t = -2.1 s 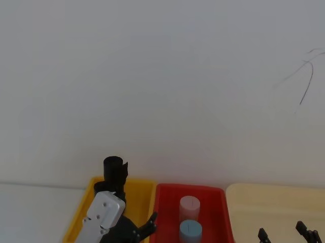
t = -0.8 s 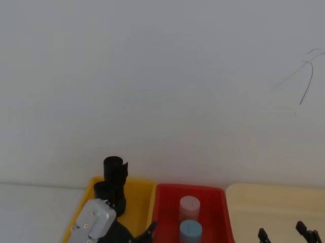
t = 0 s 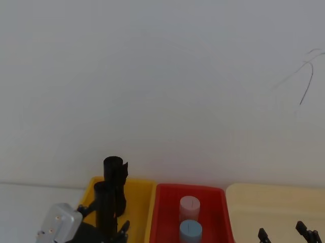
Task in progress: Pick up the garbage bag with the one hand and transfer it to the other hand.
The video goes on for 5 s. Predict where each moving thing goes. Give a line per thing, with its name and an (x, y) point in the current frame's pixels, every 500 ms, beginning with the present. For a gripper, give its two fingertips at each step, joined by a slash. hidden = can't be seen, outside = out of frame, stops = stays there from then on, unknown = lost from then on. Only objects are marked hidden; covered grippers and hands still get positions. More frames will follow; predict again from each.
black garbage bag roll: (106, 215) (106, 215) (106, 215) (106, 215) (106, 214) (111, 208) (115, 202) (129, 183) (161, 164) (198, 159) (230, 167)
left gripper: (96, 203)/(127, 222) (79, 205)/(112, 223) (78, 201)/(110, 219) (82, 196)/(112, 213) (91, 191)/(118, 206) (100, 186)/(121, 201) (109, 181)/(123, 195) (125, 161)/(137, 174) (156, 140)/(167, 154) (192, 133)/(203, 150) (223, 140)/(234, 159)

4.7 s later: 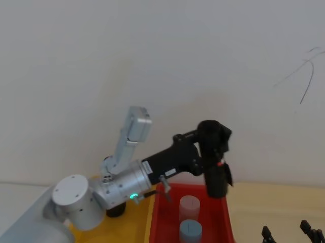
black garbage bag roll: (214, 159) (241, 172) (252, 183) (254, 188) (251, 188) (248, 187) (247, 185) (244, 183) (241, 182) (238, 182) (237, 183)
left gripper: (207, 133)/(217, 151) (234, 145)/(244, 164) (244, 155)/(255, 175) (247, 160)/(258, 180) (245, 160)/(256, 181) (241, 159)/(252, 180) (236, 159)/(247, 179) (233, 158)/(244, 178) (230, 157)/(241, 177) (227, 157)/(238, 177) (226, 158)/(237, 178)
right gripper: (265, 228)/(304, 222) (263, 226)/(302, 220) (254, 227)/(294, 216) (239, 227)/(278, 211) (235, 223)/(271, 206) (236, 218)/(270, 202) (245, 214)/(282, 202) (243, 214)/(279, 200) (238, 215)/(273, 197) (233, 216)/(267, 197) (230, 215)/(264, 195)

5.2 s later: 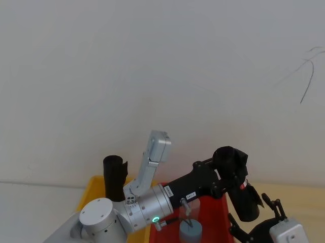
black garbage bag roll: (236, 184) (236, 184) (236, 184) (239, 183) (251, 178) (263, 172) (278, 187) (291, 216) (292, 220) stops
left gripper: (225, 158)/(237, 178) (225, 158)/(237, 179) (225, 158)/(237, 179) (226, 158)/(238, 179) (226, 157)/(242, 178) (227, 156)/(246, 177) (227, 155)/(249, 176) (224, 154)/(246, 175) (211, 149)/(234, 170) (189, 143)/(213, 163) (174, 139)/(199, 159)
right gripper: (230, 215)/(264, 195) (228, 213)/(259, 194) (228, 206)/(251, 193) (232, 202)/(252, 192) (243, 196)/(263, 188) (254, 191)/(275, 184) (269, 187)/(295, 183) (283, 187)/(317, 185) (276, 192)/(311, 188) (254, 202)/(290, 192) (230, 213)/(265, 199)

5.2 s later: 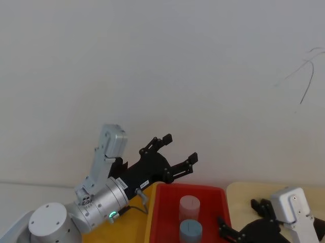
toothpick jar with blue lid: (190, 239) (190, 239) (190, 239) (190, 239) (190, 239) (190, 239) (191, 237) (197, 228) (202, 218) (224, 192) (256, 180)
right gripper: (219, 219)/(253, 202) (202, 226)/(234, 208) (184, 233)/(215, 215) (177, 236)/(207, 218) (174, 236)/(204, 220) (174, 235)/(203, 221) (176, 232)/(204, 221) (183, 220)/(208, 212) (190, 209)/(213, 204) (213, 182)/(236, 181) (245, 170)/(268, 171)

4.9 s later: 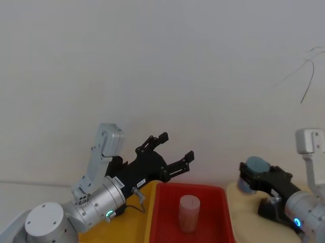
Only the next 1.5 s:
toothpick jar with blue lid: (253, 175) (270, 197) (268, 222) (259, 222)
right gripper: (242, 166)/(265, 167) (258, 187)/(281, 187) (257, 210)/(280, 207) (257, 192)/(291, 190)

